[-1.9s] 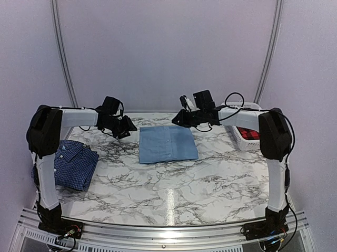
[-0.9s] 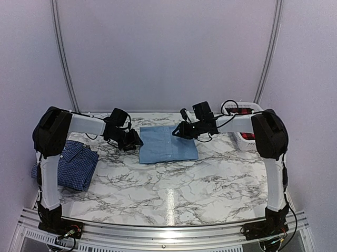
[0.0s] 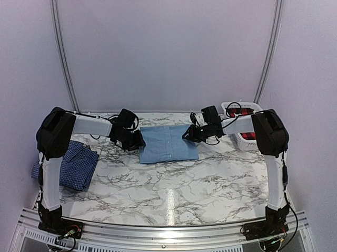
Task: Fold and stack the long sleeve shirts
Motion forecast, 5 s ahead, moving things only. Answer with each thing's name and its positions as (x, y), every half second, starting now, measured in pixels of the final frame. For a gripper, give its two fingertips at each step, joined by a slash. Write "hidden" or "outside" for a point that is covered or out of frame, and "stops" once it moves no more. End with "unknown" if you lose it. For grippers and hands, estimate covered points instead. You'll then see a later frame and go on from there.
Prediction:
light blue shirt: (167, 144) (168, 143) (168, 144) (168, 144) (168, 145) (169, 145) (170, 145) (162, 149) (145, 149) (136, 147) (141, 148)
robot's left gripper: (138, 147)/(144, 145) (140, 146)/(147, 144) (144, 145)/(144, 145) (143, 147)/(143, 147) (140, 148)/(143, 147) (136, 148)/(144, 145) (143, 147)/(149, 144) (144, 147)/(144, 147) (116, 145)/(116, 145) (117, 140)/(117, 140) (115, 111)/(115, 111)
robot's right gripper: (183, 137)/(187, 138) (184, 137)/(187, 138) (187, 137)/(190, 137) (189, 144)/(193, 144) (191, 145)/(195, 145) (195, 144)/(195, 144) (195, 145)/(195, 145) (192, 145)/(196, 146) (177, 155)/(181, 155) (164, 153)/(165, 153) (135, 159)/(138, 159)

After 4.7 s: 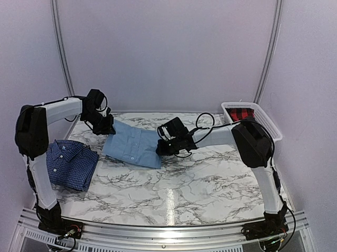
light blue shirt: (134, 145) (148, 150) (162, 154) (163, 154) (163, 154) (169, 154) (176, 157) (176, 157) (176, 157) (188, 155) (202, 151)
robot's left gripper: (114, 133)/(114, 133) (143, 112)/(143, 112) (183, 154)/(196, 152) (137, 125)/(149, 121) (136, 139)/(148, 137) (141, 154)/(152, 151) (143, 157)/(156, 153) (131, 153)/(145, 149) (124, 152)/(138, 148) (123, 153)/(136, 148) (110, 156)/(124, 151)
robot's right gripper: (156, 152)/(158, 153) (156, 160)/(161, 161) (197, 141)/(204, 142) (190, 156)/(198, 157) (187, 155)/(192, 156) (197, 153)/(197, 153) (203, 151)/(208, 151) (201, 148)/(208, 149) (199, 152)/(201, 152) (207, 150)/(207, 150) (224, 147)/(226, 147)

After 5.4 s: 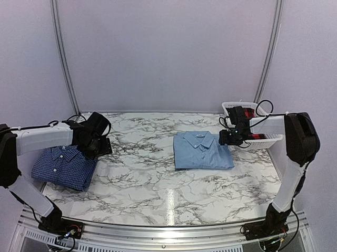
dark blue checked shirt: (67, 165) (67, 165) (66, 165) (66, 164) (76, 160) (106, 155) (119, 152) stops
robot's left gripper: (95, 155)/(109, 151) (86, 161)/(104, 164) (75, 159)/(91, 164) (82, 160)/(82, 160) (95, 155)/(96, 156) (128, 152)/(129, 152) (140, 149)/(141, 149) (139, 147)/(154, 146) (156, 135)/(176, 133) (167, 151)/(181, 149) (172, 153)/(181, 151)
robot's right gripper: (220, 142)/(230, 142) (218, 133)/(230, 133) (213, 132)/(225, 133) (212, 133)/(224, 133) (211, 132)/(223, 132) (210, 132)/(222, 132) (208, 134)/(219, 134) (211, 136)/(224, 136) (226, 140)/(239, 142) (227, 150)/(238, 151) (225, 154)/(234, 155)

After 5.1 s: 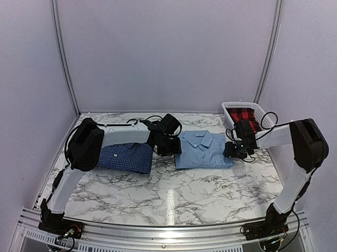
light blue shirt: (203, 150) (204, 149) (204, 148) (196, 143) (176, 134) (152, 131) (123, 135) (115, 141) (117, 146) stops
robot's left gripper: (172, 154)/(181, 152) (178, 153)/(182, 152) (181, 153)/(181, 153) (184, 140)/(184, 140) (171, 135)/(171, 135) (128, 124)/(128, 124) (100, 129)/(100, 129) (96, 135)/(96, 135) (92, 143)/(96, 141) (84, 144)/(93, 140) (91, 133)/(108, 126)
robot's right gripper: (225, 153)/(234, 154) (224, 151)/(227, 151) (223, 150)/(223, 150) (222, 139)/(222, 139) (210, 131)/(210, 131) (166, 125)/(166, 125) (136, 137)/(136, 137) (134, 137)/(134, 137) (138, 151)/(143, 152) (141, 149)/(150, 149) (151, 144)/(167, 145)

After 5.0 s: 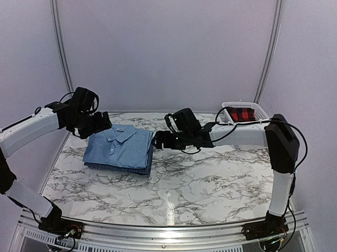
light blue shirt: (118, 146) (118, 146) (118, 146) (111, 152) (97, 161) (83, 170) (79, 173) stops
dark blue checked shirt: (120, 151) (120, 151) (120, 151) (112, 157) (98, 166) (84, 175) (81, 178) stops
robot's left gripper: (93, 132)/(111, 125) (138, 128)/(157, 125) (143, 133)/(160, 137) (138, 140)/(149, 146) (120, 149)/(132, 155) (106, 158)/(119, 163) (103, 160)/(116, 166) (107, 146)/(127, 151) (117, 132)/(137, 133) (113, 113)/(134, 112) (109, 104)/(129, 101)
robot's right gripper: (152, 142)/(169, 144) (175, 135)/(192, 138) (183, 134)/(201, 137) (184, 136)/(201, 139) (184, 138)/(202, 141) (185, 140)/(202, 142) (189, 140)/(206, 142) (190, 140)/(208, 142) (196, 128)/(215, 130) (212, 103)/(232, 105) (214, 97)/(235, 100)

